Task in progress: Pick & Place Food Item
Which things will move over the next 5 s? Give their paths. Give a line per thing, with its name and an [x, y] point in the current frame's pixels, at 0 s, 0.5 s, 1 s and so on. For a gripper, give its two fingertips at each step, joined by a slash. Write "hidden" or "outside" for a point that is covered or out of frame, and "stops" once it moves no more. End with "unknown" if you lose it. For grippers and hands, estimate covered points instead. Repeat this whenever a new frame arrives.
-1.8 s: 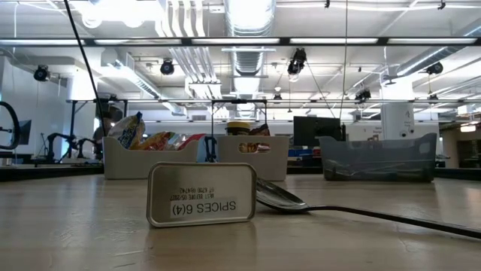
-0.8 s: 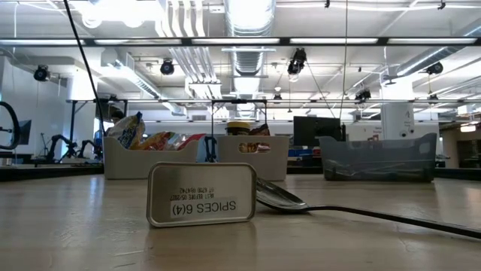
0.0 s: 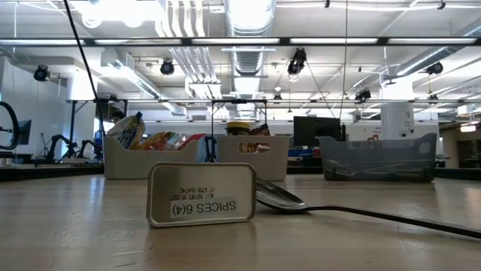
red spice tin: hidden hidden [224, 2] [240, 40] [255, 91] [258, 114] [259, 124] [261, 135] [263, 145] [264, 149] hidden
robot's right gripper: outside outside outside [246, 25]/[250, 32] [255, 89]/[260, 91] [259, 111]/[262, 110] [260, 117]/[263, 117] [261, 130]/[262, 130] [262, 138]/[262, 138] [265, 139]/[265, 139] [266, 144]/[266, 144]

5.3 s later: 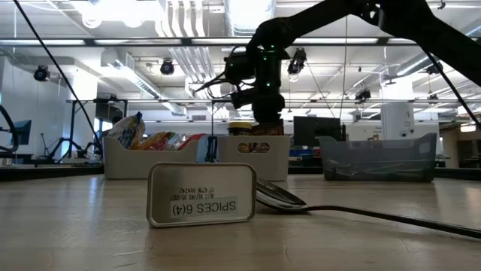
green spice tin: [201, 194] [201, 194] [201, 194] [201, 194] [201, 194] [201, 194] [201, 194] [201, 194] [193, 195] [150, 198] [127, 199]
large metal spoon: [362, 210] [362, 210] [362, 210] [362, 210] [362, 210] [362, 210] [362, 210] [362, 210] [360, 209] [352, 205] [361, 135]
robot's left gripper: outside outside outside outside [132, 11]/outside [125, 37]/[138, 13] [127, 39]/[141, 16] [127, 39]/[141, 16] [126, 38]/[140, 15] [125, 38]/[138, 14] [121, 37]/[134, 13]
robot's right gripper: [266, 144]/[265, 144] [266, 143]/[266, 145] [267, 136]/[268, 138] [268, 95]/[280, 101] [276, 19]/[286, 42] [321, 5]/[331, 45] [347, 83]/[357, 121] [351, 153]/[349, 166] [355, 211]/[351, 206] [357, 222]/[357, 222] [358, 137]/[358, 138]

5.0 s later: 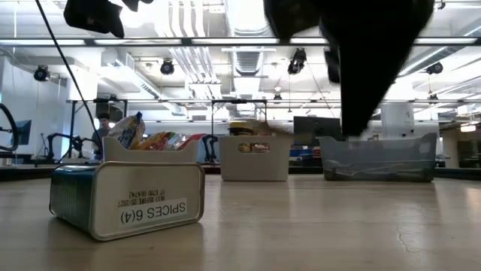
large metal spoon: [361, 135] [362, 55] [367, 109] [371, 142] [377, 157] [378, 166] stops
robot's left gripper: [121, 37]/[134, 13] [118, 34]/[129, 8] [120, 34]/[128, 8] [120, 34]/[128, 8] [120, 34]/[130, 8] [120, 34]/[130, 8] [121, 34]/[132, 8] [116, 44]/[130, 17] [144, 15]/outside [164, 12]/outside [186, 31]/outside
robot's right gripper: [358, 137]/[358, 138] [347, 59]/[347, 59] [351, 109]/[351, 109] [364, 143]/[364, 143] [372, 155]/[372, 155] [365, 153]/[368, 152] [344, 120]/[349, 121] [338, 94]/[342, 99] [355, 82]/[352, 90] stops

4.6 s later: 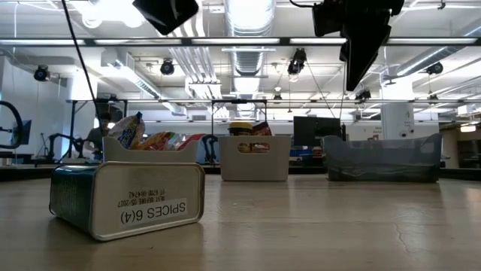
green spice tin: [127, 199] [127, 199] [127, 199] [127, 199] [127, 199] [127, 199] [124, 197] [115, 162] [159, 65] [191, 28] [201, 8]
robot's left gripper: [170, 21]/outside [183, 39]/[144, 1] [186, 66]/[130, 14] [180, 133]/[111, 110] [176, 151]/[96, 151] [156, 156]/[49, 145] [164, 196]/[62, 211] [130, 188]/[61, 187] [159, 84]/[158, 31] [162, 50]/outside [176, 9]/outside
robot's right gripper: [354, 82]/[351, 90] [352, 82]/[349, 90] [346, 80]/[344, 89] [345, 80]/[343, 88] [345, 80]/[343, 88] [345, 80]/[343, 88] [340, 78]/[339, 87] [337, 77]/[336, 86] [328, 74]/[327, 84] [269, 27]/[272, 46] outside

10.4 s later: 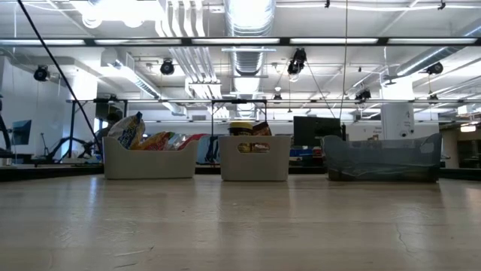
green spice tin: hidden [222, 50] [230, 87] [237, 114] [239, 132] hidden hidden hidden hidden hidden hidden
robot's left gripper: outside [217, 45]/[223, 37] [226, 85]/[232, 81] [234, 111]/[238, 109] [237, 128]/[241, 127] [236, 139]/[240, 138] [233, 153]/[237, 152] [233, 154]/[239, 153] [231, 153]/[241, 152] [226, 122]/[235, 118] [213, 56]/[216, 50]

